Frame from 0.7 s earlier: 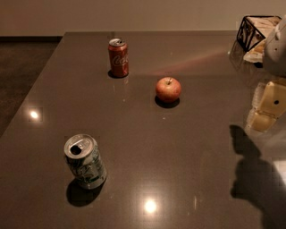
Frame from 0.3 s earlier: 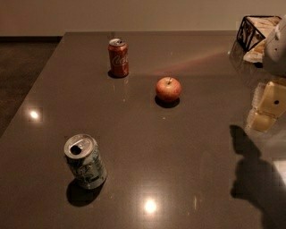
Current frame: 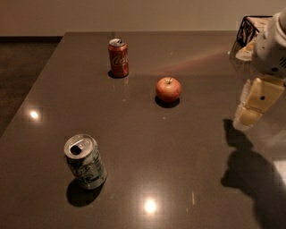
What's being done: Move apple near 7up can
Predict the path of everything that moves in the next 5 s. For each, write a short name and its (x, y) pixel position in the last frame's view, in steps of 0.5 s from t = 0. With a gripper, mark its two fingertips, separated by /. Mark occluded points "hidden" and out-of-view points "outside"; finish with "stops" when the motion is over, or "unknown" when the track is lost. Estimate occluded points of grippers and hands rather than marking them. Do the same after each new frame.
red apple: (168, 90) (168, 90) (168, 90) (168, 90) (168, 90) (165, 92) (157, 98) (146, 106) (133, 122) (120, 139) (110, 150)
silver and green 7up can: (85, 161) (85, 161) (85, 161) (85, 161) (85, 161) (85, 161) (85, 161) (85, 161) (85, 161) (84, 162) (79, 164)
robot gripper with yellow fingers: (239, 128)/(237, 56) (210, 119)/(215, 58) (186, 114)/(196, 62) (166, 112)/(179, 69) (157, 110)/(167, 80) (156, 105)/(162, 83) (150, 110)/(152, 88) (141, 120)/(138, 94) (129, 140)/(123, 110) (117, 159)/(108, 127) (108, 171)/(98, 139)

